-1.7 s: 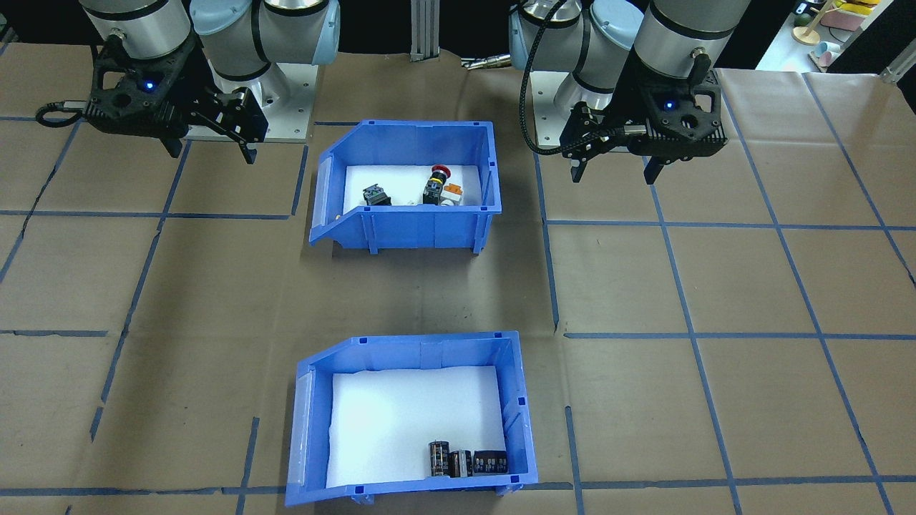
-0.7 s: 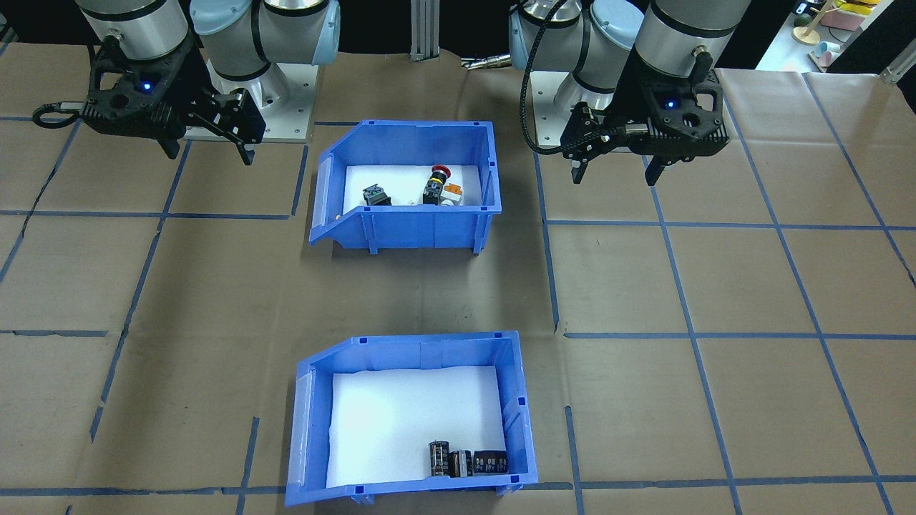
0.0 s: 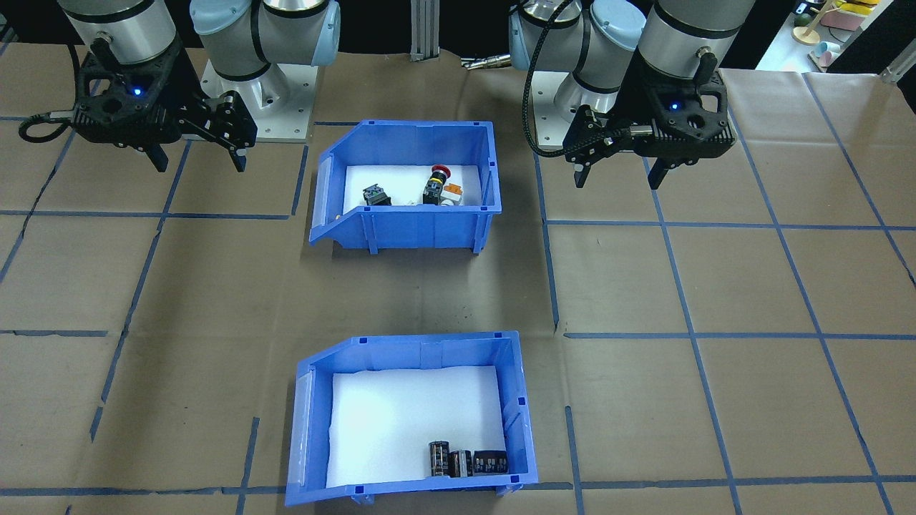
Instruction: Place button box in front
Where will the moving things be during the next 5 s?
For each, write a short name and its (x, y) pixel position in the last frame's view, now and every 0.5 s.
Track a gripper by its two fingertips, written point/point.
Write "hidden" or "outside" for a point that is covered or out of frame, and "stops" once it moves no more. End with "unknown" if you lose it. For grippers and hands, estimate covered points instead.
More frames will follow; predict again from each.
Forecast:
blue bin with black capacitors: (412, 416) (412, 416) (412, 416) (412, 416) (412, 416) (412, 416) (412, 416) (412, 417) (414, 421) (415, 425) (366, 426)
robot's left gripper: (650, 184)/(582, 183) (650, 184)/(582, 183) (643, 181)/(576, 180) (616, 165)/(557, 169) (570, 144)/(518, 157) (507, 118)/(475, 149) (456, 92)/(447, 126) (436, 89)/(436, 121) (427, 103)/(429, 133) (426, 119)/(427, 144) (425, 131)/(426, 142)
robot's right gripper: (240, 168)/(167, 167) (234, 198)/(158, 214) (234, 232)/(169, 277) (273, 263)/(232, 326) (360, 282)/(348, 347) (415, 291)/(416, 354) (436, 316)/(440, 377) (430, 325)/(433, 381) (421, 355)/(421, 368) (419, 360)/(419, 365) (398, 364)/(398, 368)

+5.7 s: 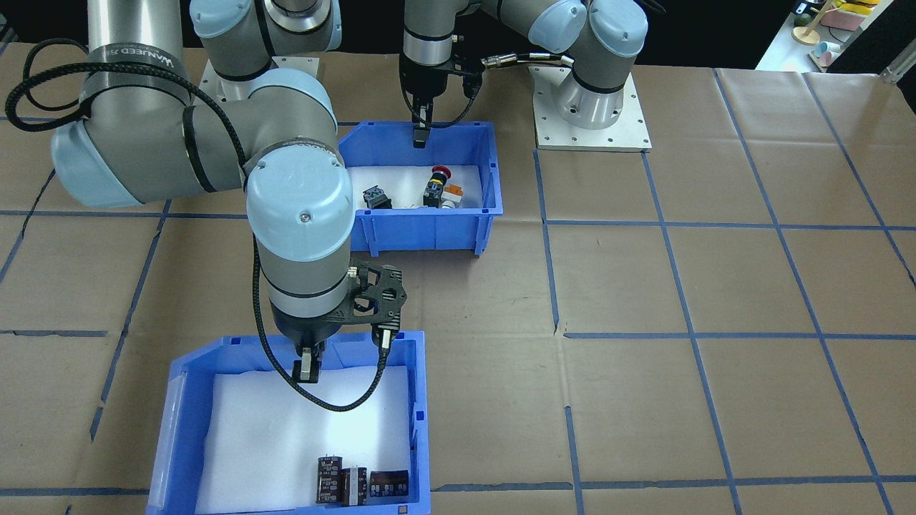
blue bin with push buttons: (409, 189) (435, 206) (454, 235) (453, 294) (452, 351) (429, 368) (406, 385) (388, 399) stops
blue bin with black capacitors: (295, 428) (252, 409) (209, 384) (166, 345) (124, 306) (118, 300) (111, 294) (108, 286) (116, 272) (124, 258) (158, 238)
robot's left gripper: (418, 144)/(418, 144) (441, 158)/(441, 158) (477, 180)/(477, 180) (495, 228)/(495, 228) (461, 290)/(461, 290) (430, 317)/(431, 320) (416, 330)/(416, 336) (415, 311)/(406, 356) (431, 278)/(423, 326) (514, 186)/(487, 233) (575, 149)/(517, 168)
robot's right gripper: (318, 356)/(317, 361) (286, 337)/(285, 342) (216, 316)/(215, 321) (143, 281)/(142, 286) (139, 244)/(137, 248) (128, 231)/(126, 235) (119, 229)/(118, 233) (116, 228)/(114, 232) (116, 223)/(114, 228) (134, 202)/(133, 207) (175, 170)/(173, 174)

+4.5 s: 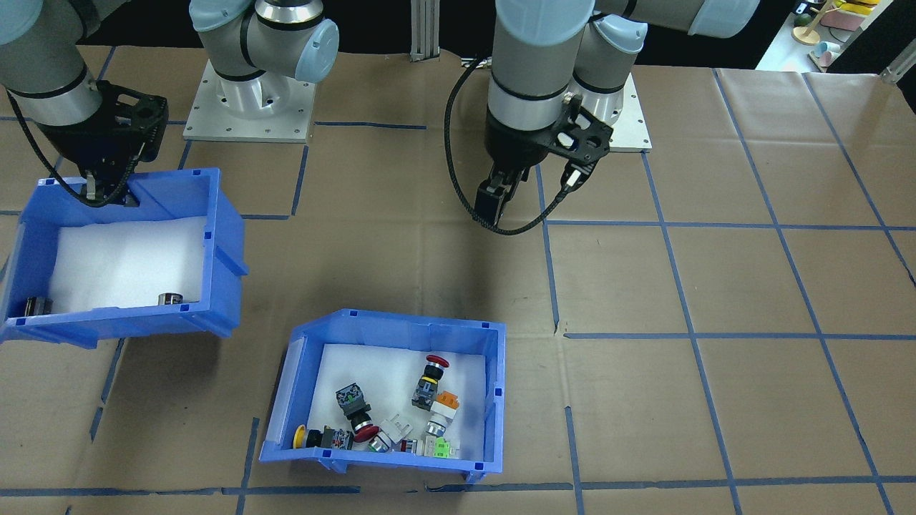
blue bin with black capacitors: (124, 257) (160, 237) (195, 216) (233, 200) (280, 210) (327, 219) (372, 228) (373, 235) stops
robot's left gripper: (519, 181)/(491, 227) (577, 150)/(516, 166) (578, 162)/(511, 144) (636, 158)/(567, 141) (639, 159)/(574, 144) (631, 159)/(567, 144) (650, 147)/(581, 137) (655, 134)/(584, 125) (652, 132)/(583, 125) stops
robot's right gripper: (136, 200)/(135, 205) (177, 168)/(176, 172) (205, 154)/(203, 158) (250, 148)/(248, 152) (287, 153)/(285, 157) (354, 164)/(352, 168) (388, 181)/(388, 185) (393, 163)/(386, 198) (376, 167)/(362, 202) (321, 171)/(288, 203) (259, 171)/(198, 195)

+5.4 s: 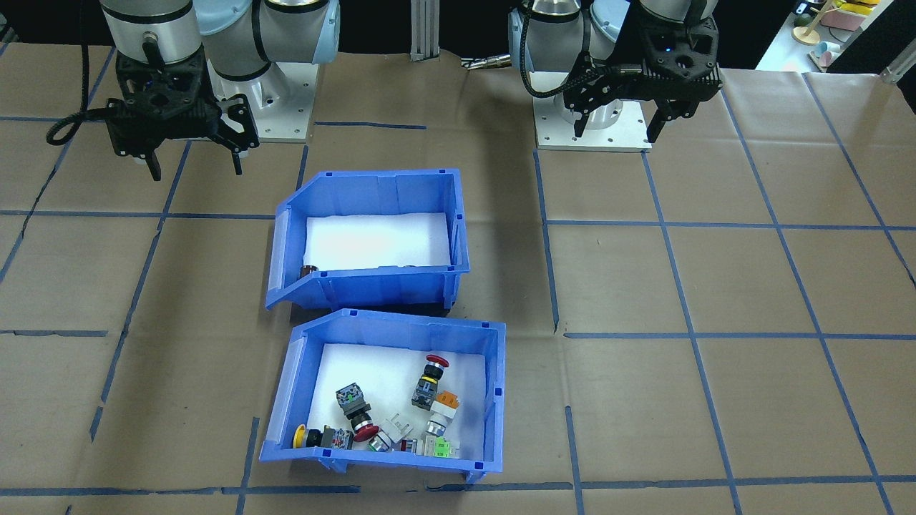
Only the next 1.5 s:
robot's right gripper: (238, 171)/(164, 177) (245, 187)/(174, 182) (245, 188)/(179, 174) (243, 178)/(176, 163)

